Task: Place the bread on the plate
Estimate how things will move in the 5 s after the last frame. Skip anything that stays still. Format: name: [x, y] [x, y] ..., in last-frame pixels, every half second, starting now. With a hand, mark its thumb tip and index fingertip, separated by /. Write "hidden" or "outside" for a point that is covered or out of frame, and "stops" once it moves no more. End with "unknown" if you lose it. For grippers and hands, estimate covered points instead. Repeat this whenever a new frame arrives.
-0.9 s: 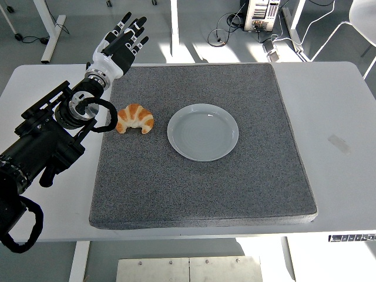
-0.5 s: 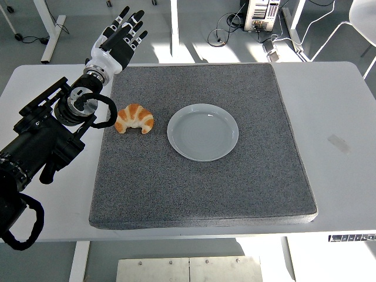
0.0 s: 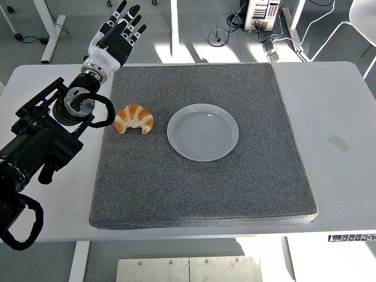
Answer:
croissant: [134, 118] [134, 118] [134, 118] [134, 118] [134, 118] [135, 118] [135, 118] [136, 120] [143, 89] [177, 87] [205, 113]
five-fingered robot hand: [139, 6]/[125, 1] [151, 7]/[131, 0] [168, 50]/[155, 9] [153, 86]/[162, 34] [126, 106]/[138, 62] [127, 122]/[139, 79] [128, 132]/[139, 91] [134, 126]/[142, 103] [142, 92]/[150, 75] [177, 89]/[187, 73] [204, 114]/[216, 100]

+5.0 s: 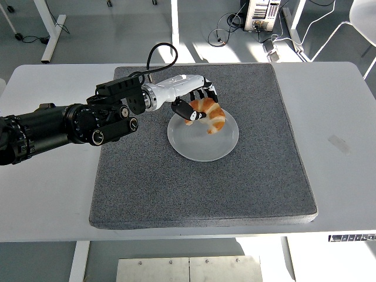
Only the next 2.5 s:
croissant: [206, 115] [193, 123] [193, 121] stops
five-fingered robot hand: [206, 115]/[217, 101] [193, 125]/[204, 111] [193, 124]/[210, 91] [202, 94]/[219, 44] [200, 43]/[193, 4] [164, 28]/[143, 1]

